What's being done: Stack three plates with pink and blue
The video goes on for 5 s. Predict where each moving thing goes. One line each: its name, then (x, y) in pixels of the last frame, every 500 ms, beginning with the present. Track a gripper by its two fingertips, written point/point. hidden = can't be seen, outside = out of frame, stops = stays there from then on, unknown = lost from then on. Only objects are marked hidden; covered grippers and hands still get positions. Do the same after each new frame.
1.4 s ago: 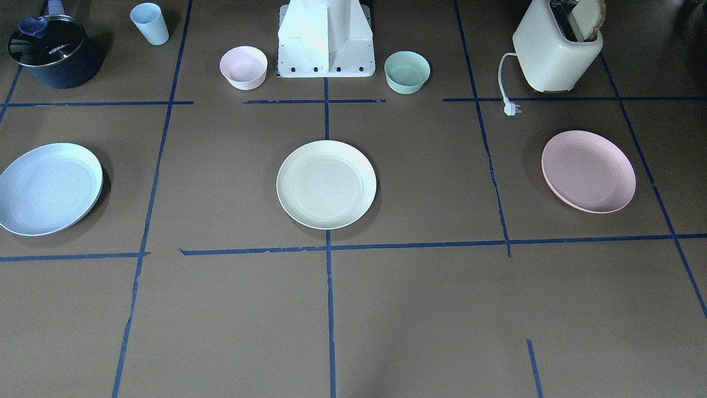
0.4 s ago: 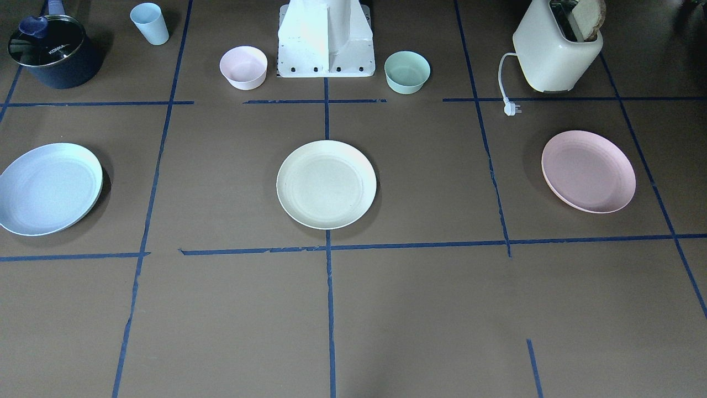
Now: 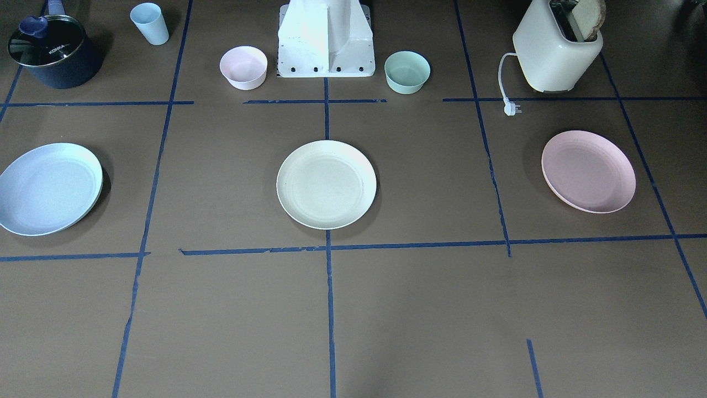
pink plate: (589, 171) (589, 171) (589, 171) (589, 171) (589, 171) (587, 168) (585, 164) (559, 164) (462, 174) (366, 183) (343, 180)
robot's left gripper: outside outside (675, 154)/(645, 158) (654, 160)/(625, 165) (643, 165)/(615, 170) (629, 169)/(618, 171) (619, 160)/(617, 160) (618, 156)/(617, 156) (542, 173)/(541, 173) (414, 165)/(412, 165) (376, 157)/(375, 157)

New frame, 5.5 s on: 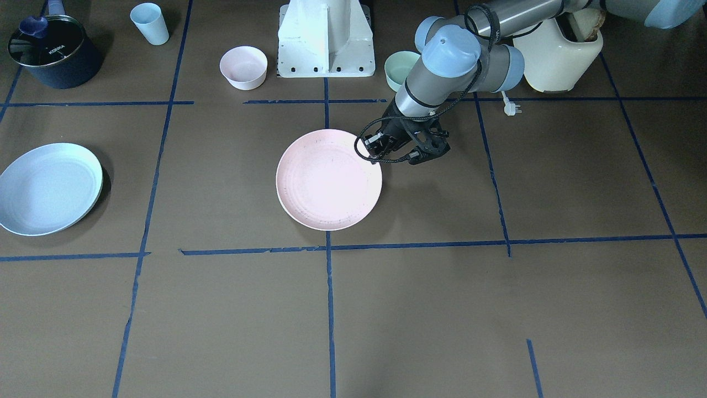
light blue plate: (49, 189) (49, 189) (49, 189) (49, 189) (48, 189) (48, 188) (66, 182) (85, 175) (115, 170) (208, 164) (299, 157)
robot's left gripper: (373, 160)/(371, 161) (385, 152)/(359, 158) (404, 144)/(372, 151) (426, 140)/(394, 148) (436, 143)/(405, 150) (451, 143)/(420, 150) (510, 145)/(479, 152) (588, 148)/(550, 152) (665, 150)/(622, 150) outside/(676, 153) outside/(690, 153)
robot's right gripper: outside outside outside (7, 181)/outside (16, 183)/outside (8, 183)/(5, 183) outside outside (55, 167)/(53, 168) (170, 162)/(168, 162) (251, 151)/(249, 151)

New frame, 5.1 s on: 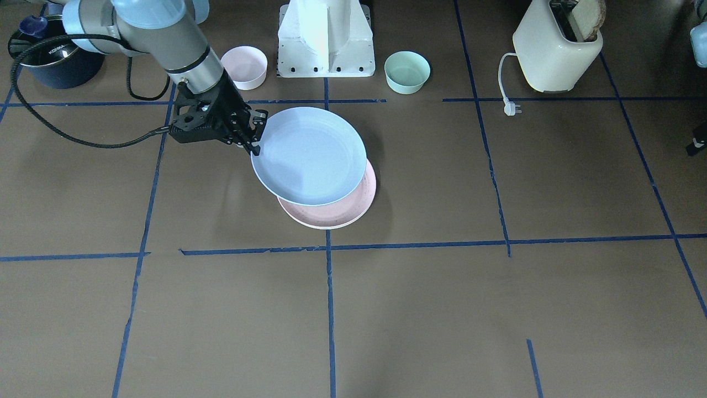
light blue plate: (309, 156) (317, 168) (322, 177) (325, 180) stops
robot's left gripper: outside/(690, 153) outside/(691, 153) outside/(691, 153) outside/(694, 151) outside outside outside outside outside stops
robot's right gripper: (256, 149)/(254, 150) (274, 153)/(272, 153) (282, 152)/(263, 153) (245, 156)/(203, 157) (82, 171)/(32, 176) outside outside outside outside outside outside

